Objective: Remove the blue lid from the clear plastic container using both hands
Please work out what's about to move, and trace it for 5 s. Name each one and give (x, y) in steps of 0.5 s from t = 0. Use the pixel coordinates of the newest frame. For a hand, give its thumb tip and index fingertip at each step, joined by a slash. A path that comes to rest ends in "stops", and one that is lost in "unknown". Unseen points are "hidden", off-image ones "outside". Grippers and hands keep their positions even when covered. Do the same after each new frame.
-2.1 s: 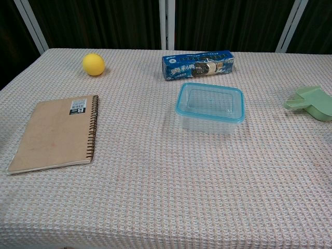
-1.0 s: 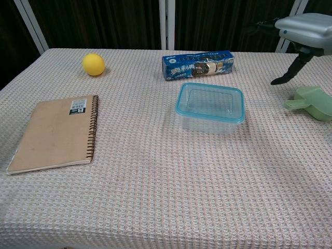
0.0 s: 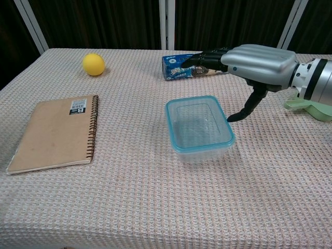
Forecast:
blue plastic lid: (199, 123) (188, 130) (180, 128) (166, 105) (163, 99) (163, 99) (163, 99) (161, 93) (162, 94) (167, 95) (172, 98)
clear plastic container: (199, 131) (187, 137) (179, 135) (166, 113) (163, 107) (163, 107) (163, 107) (161, 102) (162, 102) (167, 103) (171, 106)
left robot hand: outside outside outside outside outside (135, 127)/(168, 70) (155, 121)/(172, 73) (141, 115)/(155, 73) (148, 117)/(162, 76) (158, 118)/(167, 79) (163, 121)/(172, 82)
right robot hand: (228, 120)/(181, 66) (233, 137)/(174, 76) (197, 157)/(134, 107) (160, 130)/(113, 78) (216, 97)/(184, 47) (325, 56)/(311, 10) (324, 64)/(314, 8) (323, 73)/(309, 8) (321, 83)/(295, 6) (292, 100)/(273, 55) (238, 120)/(220, 92)

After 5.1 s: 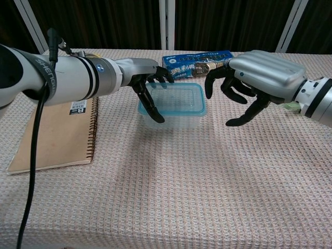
blue plastic lid: (173, 99) (174, 101) (173, 102) (173, 103) (172, 102) (172, 102) (172, 101) (170, 101) (171, 100) (175, 96) (181, 89)
clear plastic container: (172, 107) (174, 108) (173, 110) (172, 112) (172, 111) (172, 111) (172, 110) (170, 111) (172, 115) (176, 117) (171, 112)
left robot hand: (163, 121)/(173, 82) (165, 123)/(175, 84) (164, 126)/(175, 86) (164, 127)/(174, 87) (164, 127)/(175, 88) (164, 127)/(175, 89) (164, 127)/(174, 89) (162, 127)/(173, 89) (164, 129)/(176, 91) (168, 127)/(181, 88) (161, 120)/(177, 77)
right robot hand: (226, 124)/(209, 98) (203, 126)/(186, 100) (202, 123)/(185, 99) (201, 123)/(183, 99) (200, 119)/(184, 92) (201, 116)/(185, 89) (201, 111)/(186, 84) (198, 109)/(183, 81) (194, 103)/(181, 80) (192, 96)/(190, 85) (201, 95)/(211, 89)

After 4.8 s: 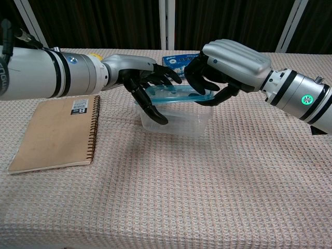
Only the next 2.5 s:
blue plastic lid: (176, 95) (189, 79) (247, 60) (262, 88) (262, 96) (261, 99)
clear plastic container: (175, 114) (165, 109) (112, 79) (109, 103) (106, 104) (105, 104)
left robot hand: (167, 122)/(181, 82) (153, 116)/(170, 70) (101, 89)/(115, 46) (102, 113)/(120, 64) (54, 88)/(69, 33) outside
right robot hand: (196, 101)/(203, 93) (209, 86)/(224, 82) (259, 71)/(272, 65) (273, 96)/(285, 80) outside outside
human hand: outside outside outside outside (39, 58)/(54, 47) (38, 56)/(42, 50)

